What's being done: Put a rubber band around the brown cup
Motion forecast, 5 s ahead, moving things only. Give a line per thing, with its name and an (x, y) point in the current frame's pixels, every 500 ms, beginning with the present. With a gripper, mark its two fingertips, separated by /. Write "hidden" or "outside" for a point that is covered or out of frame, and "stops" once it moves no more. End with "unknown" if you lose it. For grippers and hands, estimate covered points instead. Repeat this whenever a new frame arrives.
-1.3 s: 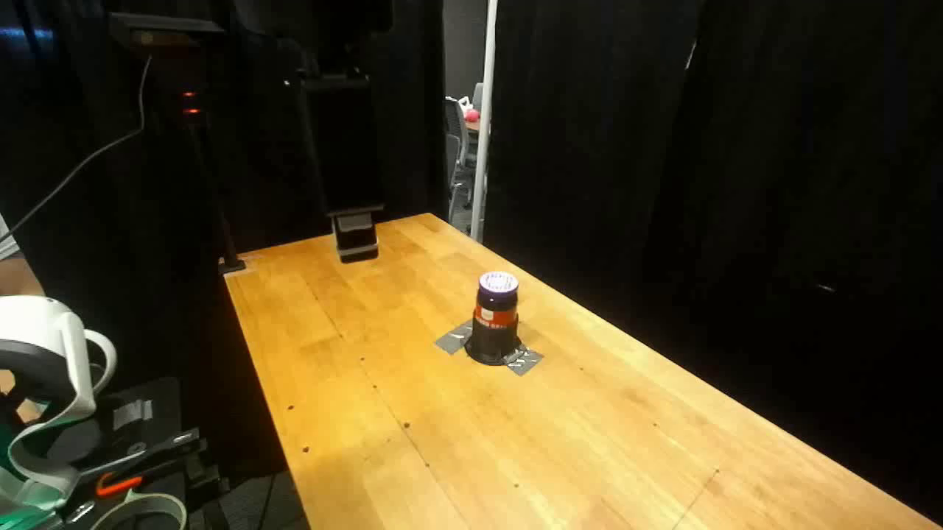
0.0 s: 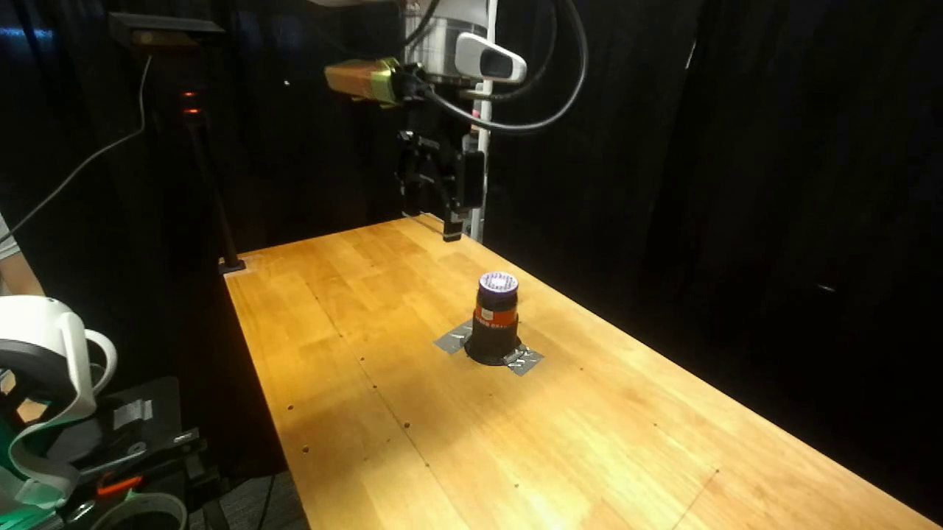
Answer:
thin rubber band: (432, 224) (458, 239) (484, 254) (505, 268) (505, 276) (510, 286) (513, 287) (514, 290) (495, 297) (478, 308) (480, 314)
gripper: (452, 239)/(413, 217) (490, 258)/(453, 239) (516, 268)/(479, 248) (524, 282)/(489, 260) (521, 289)/(489, 265) (527, 302)/(494, 277) (528, 302)/(496, 276) (532, 303)/(500, 278) (512, 313)/(481, 285) (484, 327)/(454, 297) (477, 326)/(462, 311)

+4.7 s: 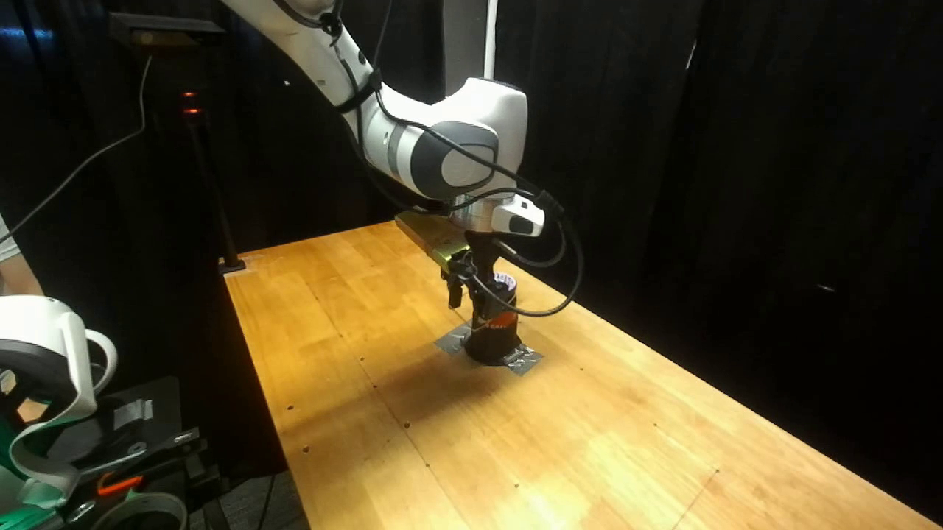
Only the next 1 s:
thin rubber band: (471, 317) (487, 311) (492, 302)
gripper: (477, 330)/(453, 306) (479, 319)/(473, 312) (484, 302)/(484, 301)

